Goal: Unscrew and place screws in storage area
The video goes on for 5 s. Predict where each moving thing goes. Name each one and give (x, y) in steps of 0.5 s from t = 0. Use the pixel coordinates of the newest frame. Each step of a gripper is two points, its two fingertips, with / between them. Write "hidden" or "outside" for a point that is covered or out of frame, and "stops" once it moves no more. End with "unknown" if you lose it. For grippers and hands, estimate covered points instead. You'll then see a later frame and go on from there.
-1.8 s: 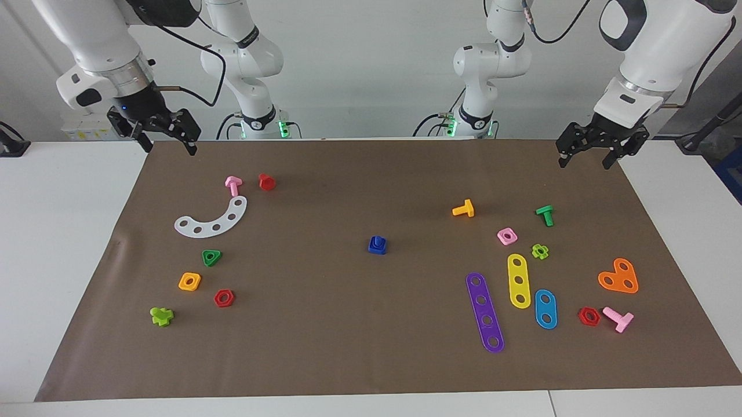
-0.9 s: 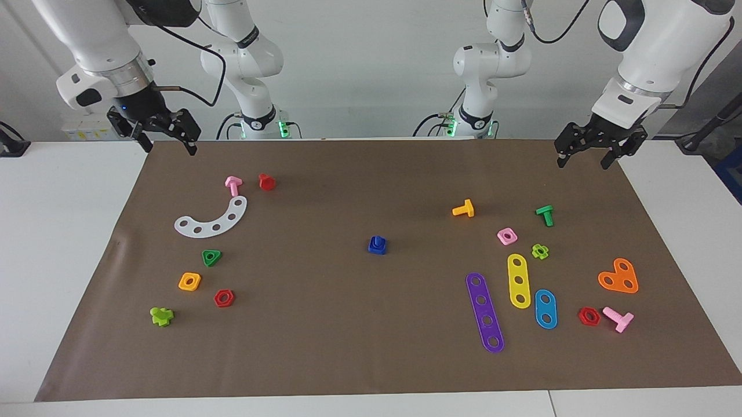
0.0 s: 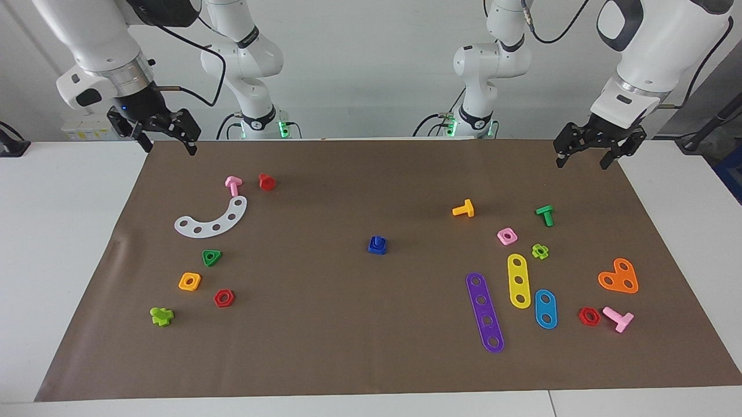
robot's left gripper: (562, 164)/(603, 165) (562, 164)/(603, 165) (559, 166)/(600, 167) (527, 172)/(568, 174) (478, 186)/(518, 190) (433, 207)/(470, 212) (404, 211)/(439, 216) (381, 222)/(414, 227) (370, 233)/(401, 237) (367, 241)/(395, 246) (367, 241)/(390, 245)

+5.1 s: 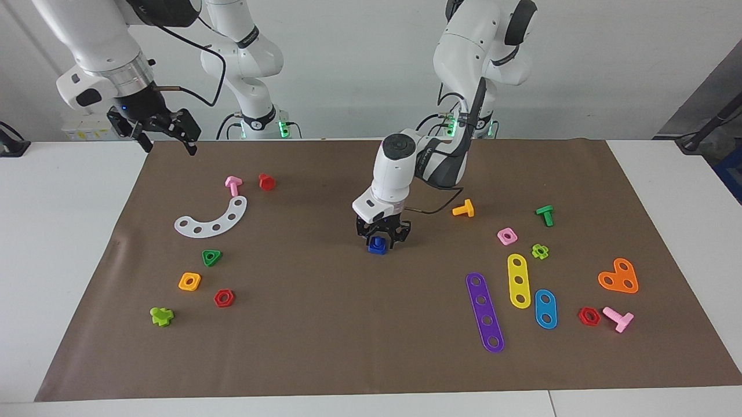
blue square nut: (378, 243) (379, 242) (380, 241) (400, 238) (434, 243) (465, 248) (476, 247) stops
robot's left gripper: (368, 242)/(390, 245) (371, 243)/(386, 245) (370, 240)/(385, 242) (380, 232)/(396, 234) (430, 243)/(446, 242) (460, 250)/(475, 249) (469, 246)/(487, 245) (478, 243)/(510, 243) (525, 222)/(563, 222) (578, 178)/(620, 179) (568, 157)/(609, 159)
robot's right gripper: (150, 149)/(192, 152) (150, 149)/(192, 152) (150, 149)/(192, 152) (150, 149)/(192, 152) (150, 149)/(192, 152) (180, 152)/(223, 152) (258, 186)/(298, 183) (341, 227)/(377, 223) (364, 248)/(396, 243) (366, 250)/(389, 248) (368, 253)/(385, 251)

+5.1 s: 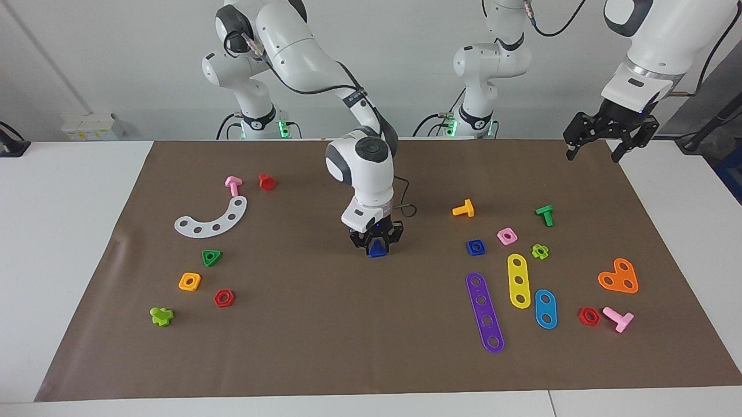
blue triangle-head screw: (377, 249) (377, 249) (377, 249) (373, 248) (347, 243) (266, 251) (248, 250) stops
robot's right gripper: (368, 253)/(385, 251) (368, 253)/(385, 250) (369, 252)/(384, 250) (372, 252)/(379, 251) (318, 240)/(326, 240) (250, 255)/(257, 255) (242, 251)/(249, 252) (233, 251)/(251, 252) (205, 239)/(240, 243) (160, 185)/(199, 191) (152, 156)/(193, 160)

